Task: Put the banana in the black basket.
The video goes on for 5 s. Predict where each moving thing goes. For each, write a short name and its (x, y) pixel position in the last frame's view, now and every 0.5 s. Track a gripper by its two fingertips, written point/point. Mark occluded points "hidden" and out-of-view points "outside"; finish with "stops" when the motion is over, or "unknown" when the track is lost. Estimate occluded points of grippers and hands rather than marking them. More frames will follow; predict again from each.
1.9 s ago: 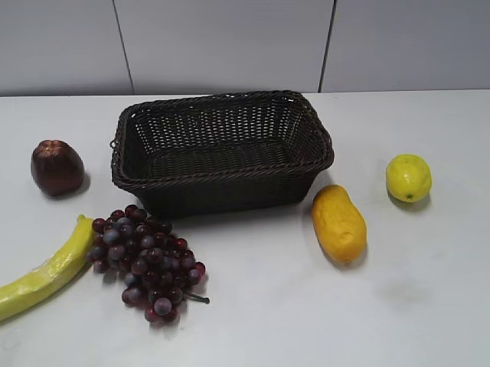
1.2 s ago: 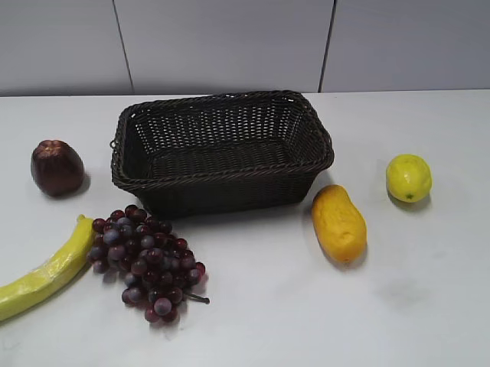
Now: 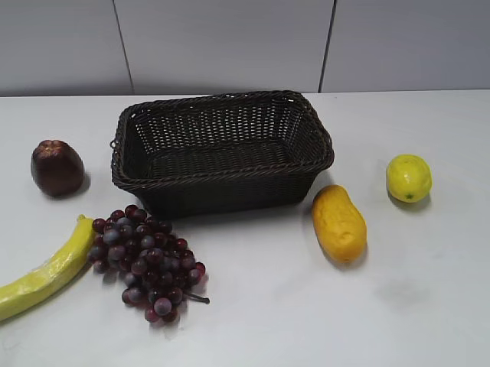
yellow banana: (41, 278) (41, 278) (41, 278) (41, 278) (41, 278) (41, 278) (42, 279) (43, 280) (35, 281) (40, 176) (88, 118)
robot's left gripper: outside outside outside outside (4, 254)/(34, 287) (23, 255)/(51, 285) (28, 269)/(55, 299) (32, 271)/(50, 292) (20, 281)/(38, 301) (1, 196)/(25, 213) (102, 20)/(131, 26)

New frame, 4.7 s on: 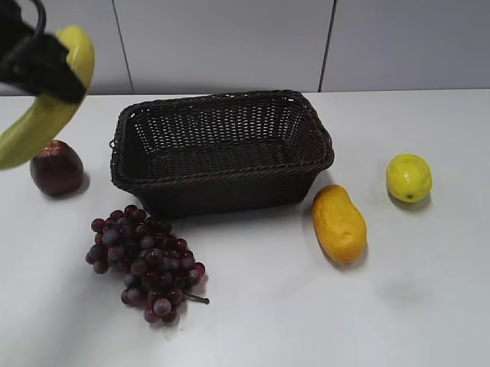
yellow banana: (47, 109) (121, 126) (195, 144) (220, 153) stops
robot's left gripper: (33, 106)/(60, 119) (145, 28)/(172, 35) (202, 88)/(229, 99) (197, 82)/(235, 97) (161, 83)/(200, 100) (35, 94)/(79, 119) outside outside outside stops

